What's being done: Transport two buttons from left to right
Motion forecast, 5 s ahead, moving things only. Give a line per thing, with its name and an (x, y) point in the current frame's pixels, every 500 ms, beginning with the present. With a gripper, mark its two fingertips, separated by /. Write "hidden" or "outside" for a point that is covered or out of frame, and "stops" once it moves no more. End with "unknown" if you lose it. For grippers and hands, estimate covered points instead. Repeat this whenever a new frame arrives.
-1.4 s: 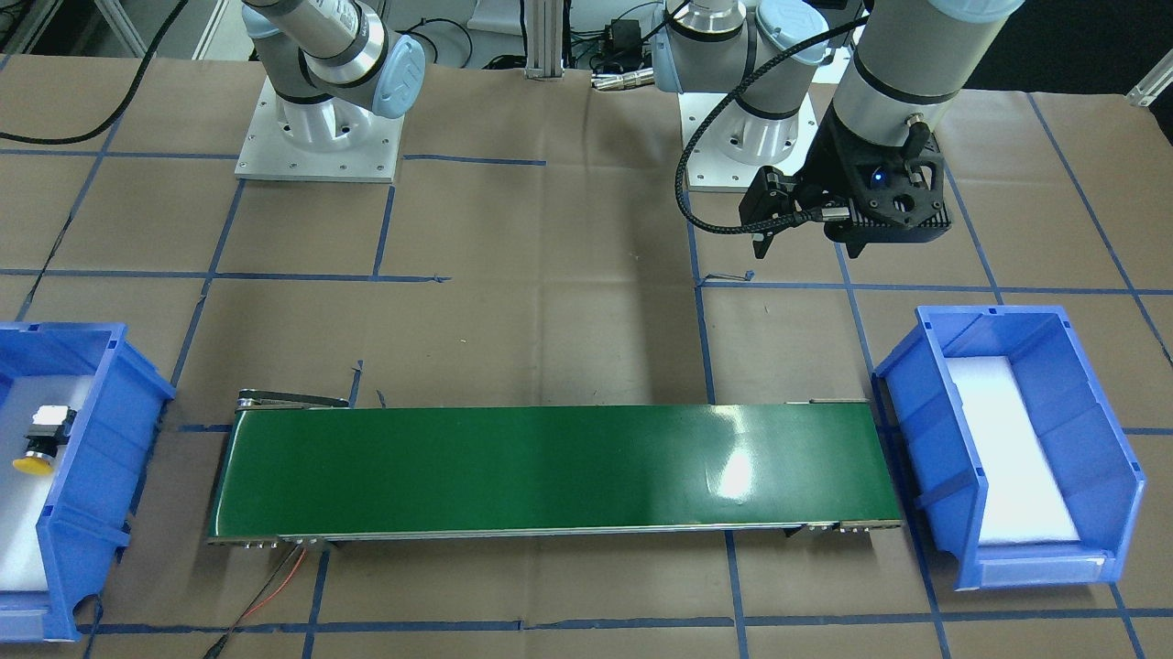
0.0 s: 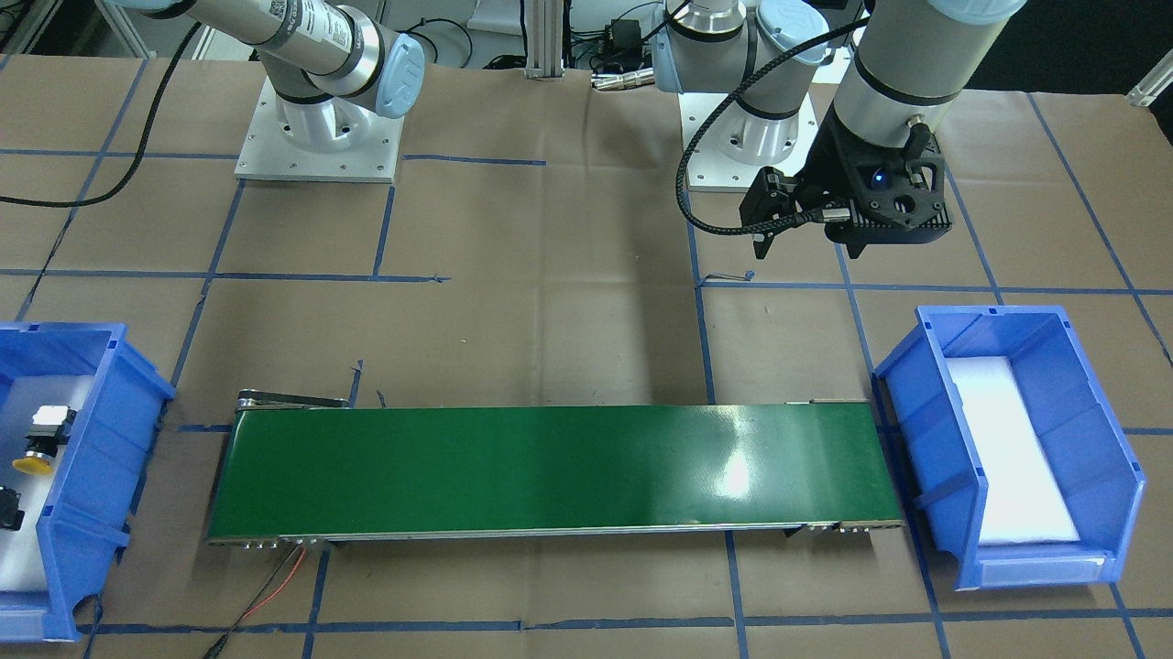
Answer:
robot's right gripper: (6, 521)/outside (15, 527)/outside (20, 527)/outside (26, 529)/outside outside outside (172, 358)/(67, 359) (411, 258)/(318, 260) (396, 195)/(307, 192) (353, 171)/(266, 166) (343, 180)/(252, 175)

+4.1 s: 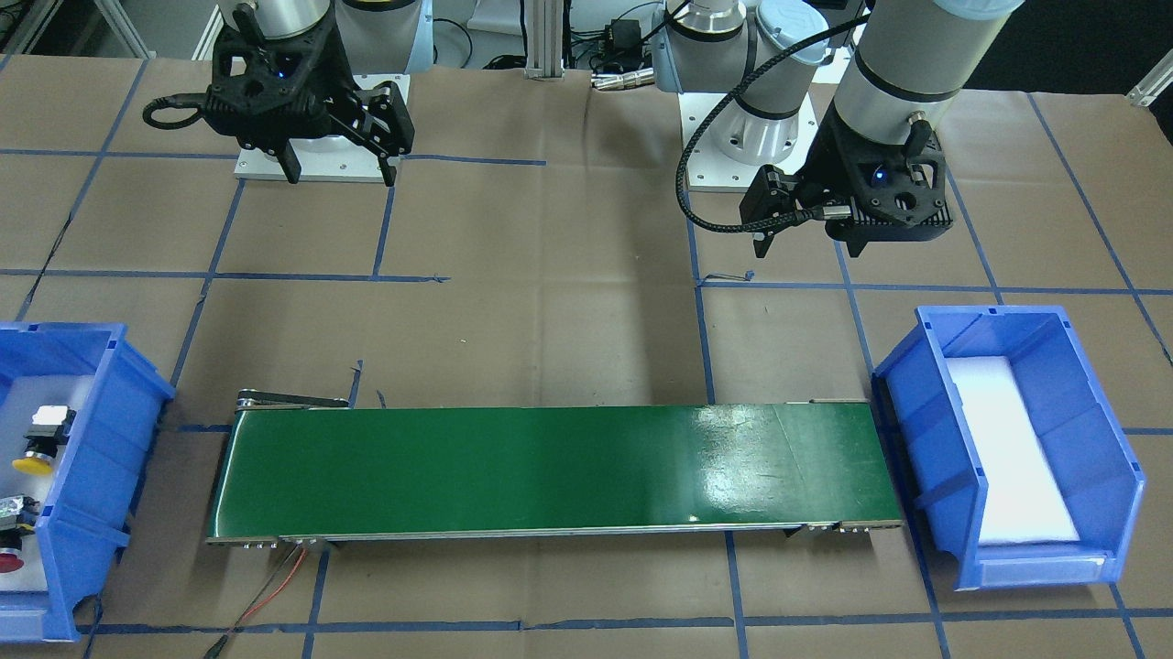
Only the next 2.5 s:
robot's right gripper: (389, 187)/(301, 183) (349, 172)/(262, 167) (345, 180)/(254, 175) stops

